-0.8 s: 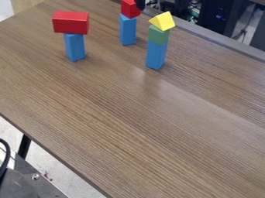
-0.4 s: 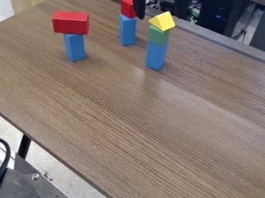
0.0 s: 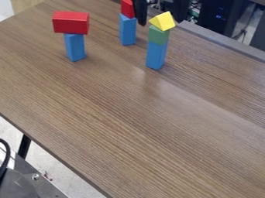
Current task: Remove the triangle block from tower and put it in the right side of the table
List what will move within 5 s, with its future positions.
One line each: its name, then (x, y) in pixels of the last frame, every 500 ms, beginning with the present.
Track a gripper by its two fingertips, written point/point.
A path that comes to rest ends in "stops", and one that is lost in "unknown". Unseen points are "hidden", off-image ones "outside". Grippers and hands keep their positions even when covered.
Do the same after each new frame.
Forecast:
yellow triangle block: (163, 22) (163, 22) (163, 22) (163, 22) (163, 22) (163, 22) (162, 22) (161, 22) (186, 12) (214, 44) (228, 67)
green cube: (159, 34) (159, 34) (159, 34) (159, 34) (159, 34) (159, 34) (159, 33) (159, 33) (164, 30) stops
black robot gripper: (143, 26)/(179, 22) (148, 30)/(183, 25) (153, 33)/(186, 28) (158, 36)/(189, 29) (159, 38)/(189, 31) (159, 38)/(186, 31) (157, 37)/(180, 31) (155, 37)/(173, 31) (178, 27)/(197, 21) (204, 58)/(224, 54) (217, 79)/(238, 76)

